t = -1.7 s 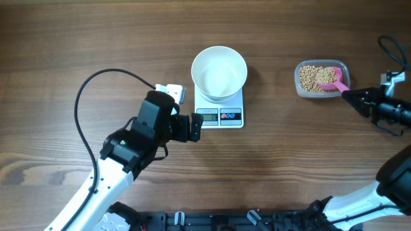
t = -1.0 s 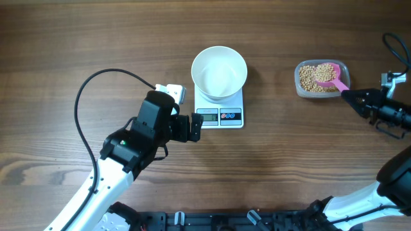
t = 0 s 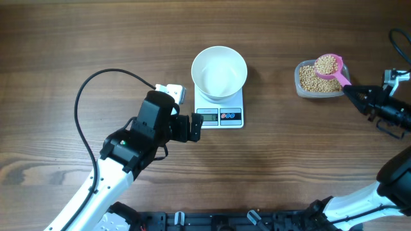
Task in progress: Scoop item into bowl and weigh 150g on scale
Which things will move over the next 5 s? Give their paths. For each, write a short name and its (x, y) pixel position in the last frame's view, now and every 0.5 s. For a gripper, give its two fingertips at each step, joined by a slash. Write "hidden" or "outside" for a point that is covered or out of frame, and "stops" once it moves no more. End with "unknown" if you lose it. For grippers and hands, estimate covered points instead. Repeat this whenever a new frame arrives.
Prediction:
pink plastic scoop: (332, 69) (326, 65) (294, 58) (237, 53) (230, 50) (229, 62) (231, 61) (229, 60) (261, 45) (293, 31) (339, 56)
robot's right gripper: (344, 88)/(344, 88) (339, 86)/(339, 87) (311, 78)/(311, 78) (258, 66)/(258, 66) (247, 64)/(247, 64) (245, 74)/(245, 74) (248, 74)/(248, 73) (246, 72)/(246, 72) (247, 65)/(247, 65) (242, 62)/(242, 61) (337, 67)/(337, 67)

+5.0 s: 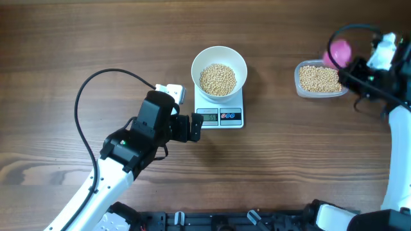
pink plastic scoop: (339, 56) (338, 66) (340, 74) (331, 74) (319, 79) (317, 80) (320, 78) (335, 76) (335, 80) (308, 74) (281, 67)
robot's right gripper: (337, 67)/(337, 67) (344, 83)/(344, 83) (340, 90)/(341, 90) (325, 92)/(325, 92) (313, 95)/(314, 95) (316, 95)/(316, 95) (329, 92)/(330, 92) (344, 93)/(344, 93) (346, 96)/(346, 96) (342, 93)/(342, 93) (315, 86)/(315, 86)

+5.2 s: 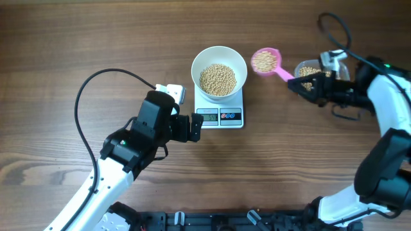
pink plastic scoop: (270, 64) (232, 62) (228, 56) (216, 51) (270, 40) (344, 59) (341, 73) (329, 76) (315, 76) (315, 79) (329, 76)
robot's right gripper: (288, 83)/(288, 83) (247, 76)/(247, 76) (242, 73)/(242, 73) (235, 71)/(236, 70) (284, 62)/(284, 62) (348, 78)/(349, 78) (347, 86)/(347, 86) (333, 89)/(334, 89) (319, 89)/(320, 89) (320, 92)/(321, 92) (339, 91)/(339, 91)

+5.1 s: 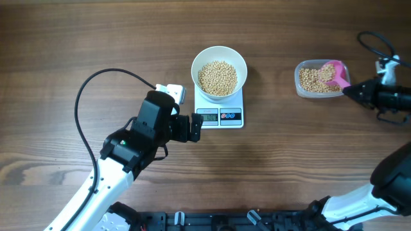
pink plastic scoop: (335, 75) (344, 71) (288, 63) (253, 61) (225, 59) (224, 55) (223, 51) (269, 52) (334, 66) (319, 78) (319, 77)
robot's right gripper: (345, 91)/(345, 91) (355, 90)/(355, 90) (304, 82)/(304, 82) (251, 78)/(251, 78) (242, 73)/(243, 73) (240, 72)/(241, 72) (241, 67)/(241, 66) (289, 46)/(289, 46) (344, 90)/(345, 90) (320, 96)/(320, 96) (323, 92)/(323, 92)

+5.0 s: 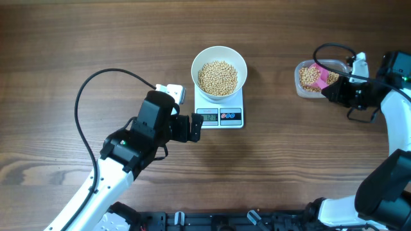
pink plastic scoop: (319, 77) (333, 72) (305, 63) (267, 52) (240, 48) (229, 54) (225, 55) (224, 55) (224, 58) stops
robot's right gripper: (323, 92)/(323, 92) (343, 91)/(343, 91) (341, 83)/(341, 83) (301, 68)/(301, 68) (249, 71)/(249, 71) (244, 76)/(244, 76) (246, 73)/(246, 73) (244, 73)/(244, 73) (241, 81)/(241, 81) stops

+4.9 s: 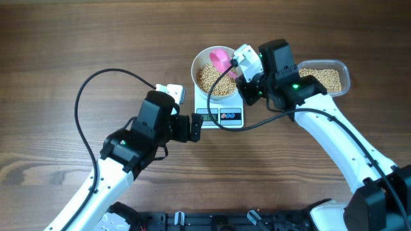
pink plastic scoop: (222, 62) (221, 51) (223, 56) (229, 76) (229, 72) (228, 70) (231, 64) (231, 59) (228, 58) (226, 56) (229, 53)
robot's right gripper: (238, 81)/(238, 81) (237, 71)/(237, 70) (236, 70)/(237, 70) (235, 66)/(235, 65) (235, 65)/(236, 65) (239, 63)/(239, 63) (253, 49)/(254, 49) (250, 50)/(251, 50) (237, 56)/(238, 56) (239, 48)/(240, 48) (241, 47)/(242, 46)

